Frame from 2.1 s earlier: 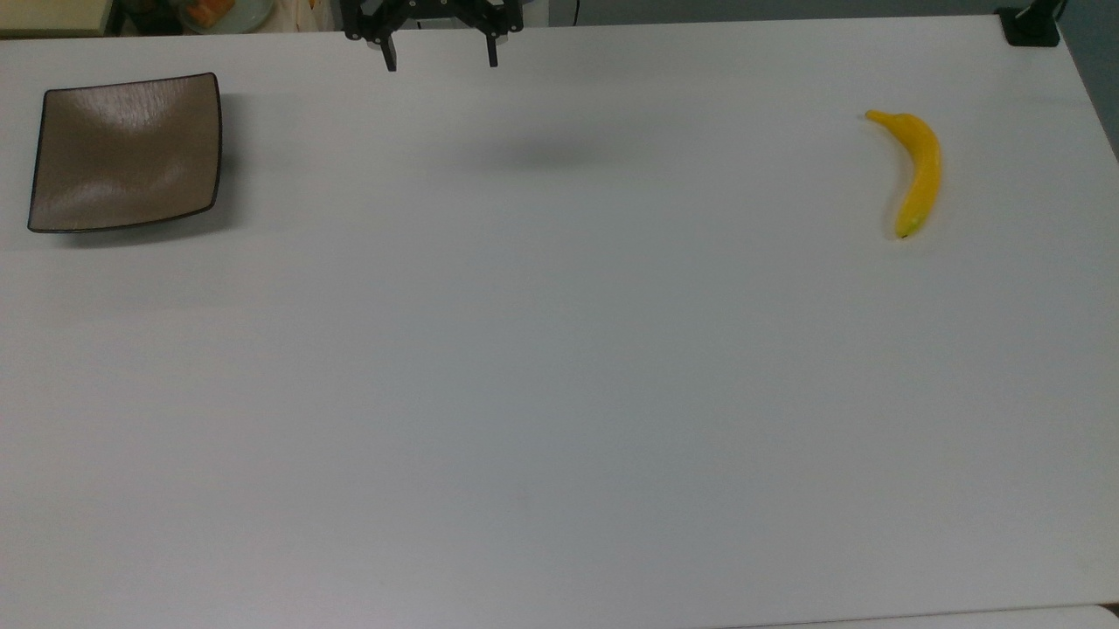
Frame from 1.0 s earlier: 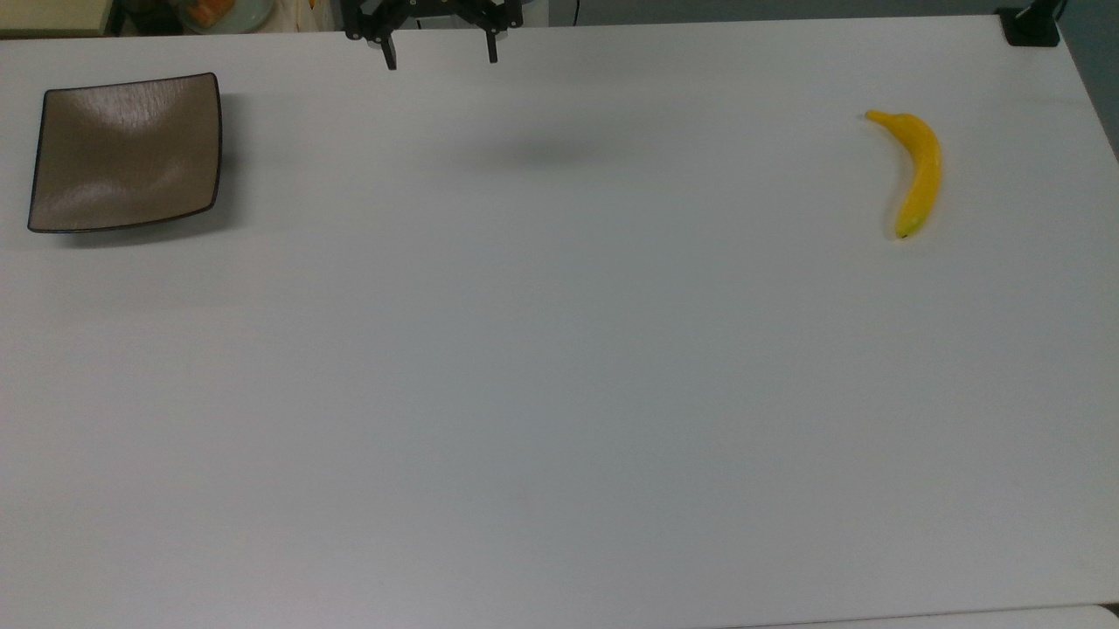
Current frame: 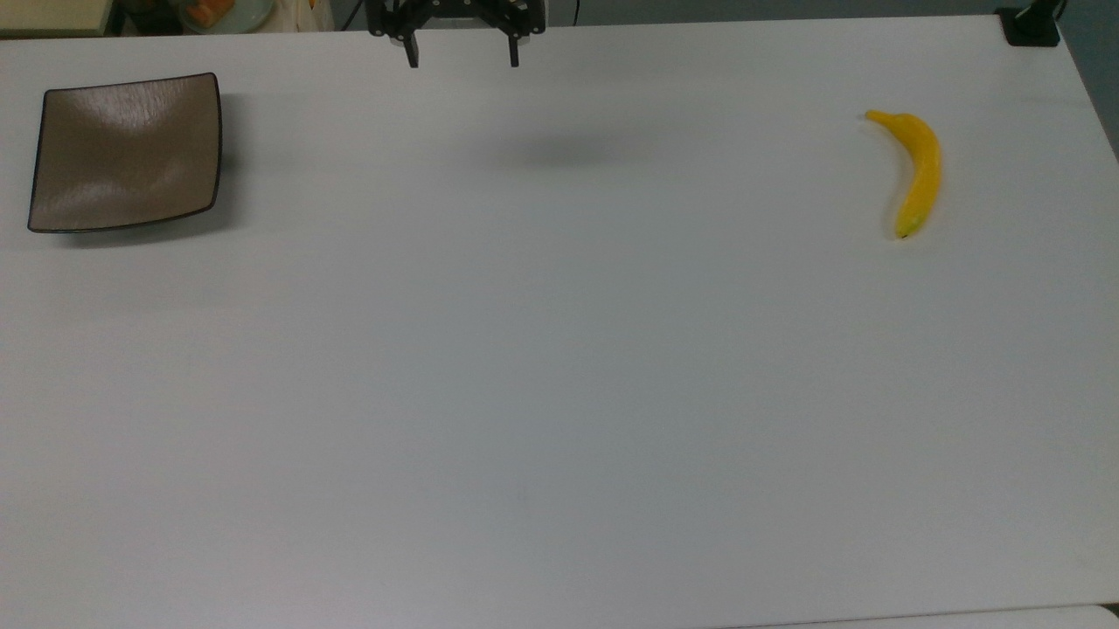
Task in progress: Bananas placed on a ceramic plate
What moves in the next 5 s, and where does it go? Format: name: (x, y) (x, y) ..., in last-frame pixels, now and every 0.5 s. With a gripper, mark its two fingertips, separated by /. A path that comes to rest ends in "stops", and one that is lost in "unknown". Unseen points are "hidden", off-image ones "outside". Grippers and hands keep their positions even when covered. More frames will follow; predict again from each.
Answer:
yellow banana: (916, 169) (916, 169) (916, 169) (916, 169) (916, 169) (916, 169) (916, 169) (916, 170) (918, 174) (915, 179) (876, 154)
gripper: (419, 61)/(511, 61) (516, 81)/(605, 81) (646, 143)/(730, 142) (773, 147)/(858, 140) (850, 139)/(934, 130) (896, 140)/(979, 130) (893, 156)/(968, 147) (891, 164)/(960, 154) (916, 167)/(942, 163) (920, 177)/(946, 173) (871, 146)/(896, 144)

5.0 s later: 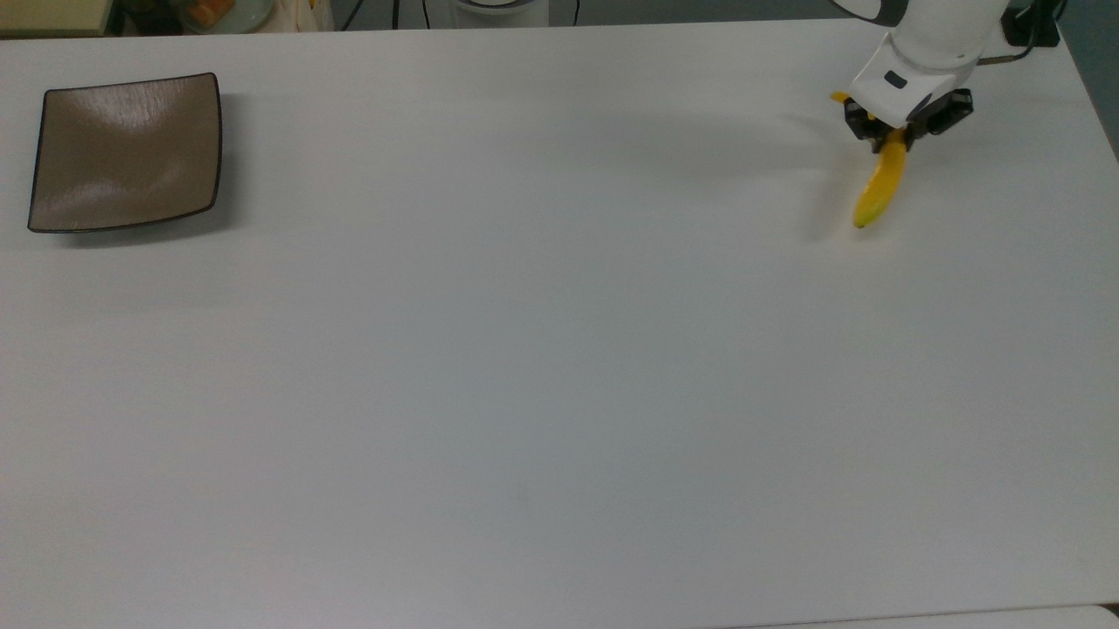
yellow banana: (881, 155) (805, 135) (708, 154) (563, 171) (390, 163) (254, 143) (166, 142) (125, 159) (149, 163) (135, 164) (135, 164)
gripper: (880, 151)/(905, 149) (801, 131)/(825, 129) (707, 149)/(732, 148) (566, 167)/(593, 169) (396, 158)/(424, 162) (263, 147)/(293, 152) (169, 136)/(198, 139) (111, 127)/(157, 128) (101, 128)/(184, 133) (182, 146)/(261, 159) (288, 103)/(374, 105)

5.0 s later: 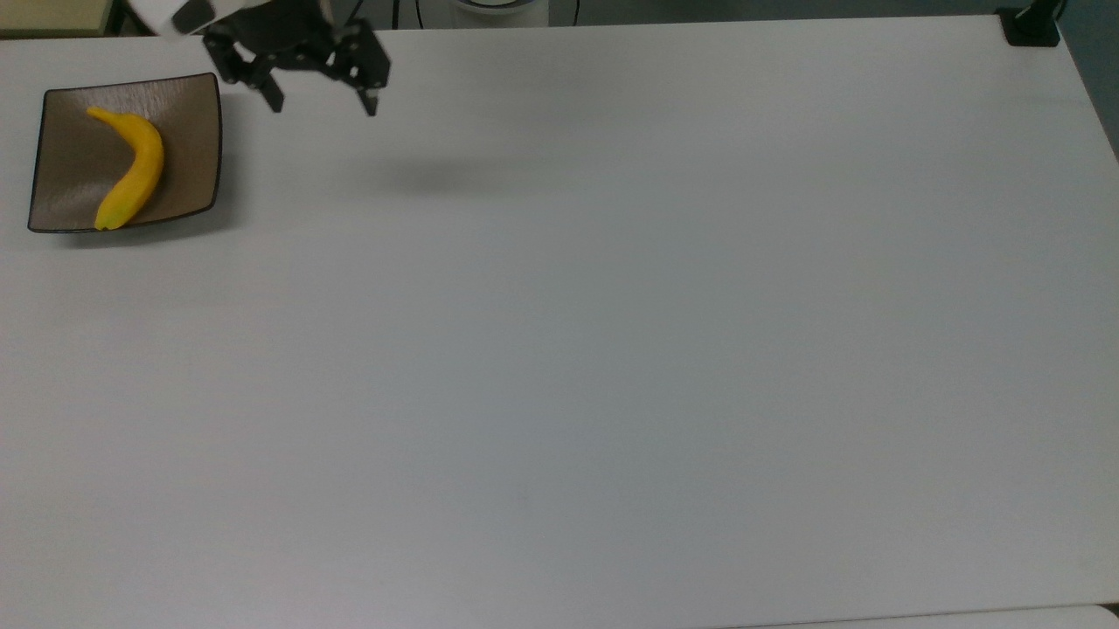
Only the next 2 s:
gripper: (281, 107)/(367, 110) (445, 71)/(538, 66) (454, 77)/(546, 75) (420, 84)/(511, 86) (413, 85)/(504, 87)

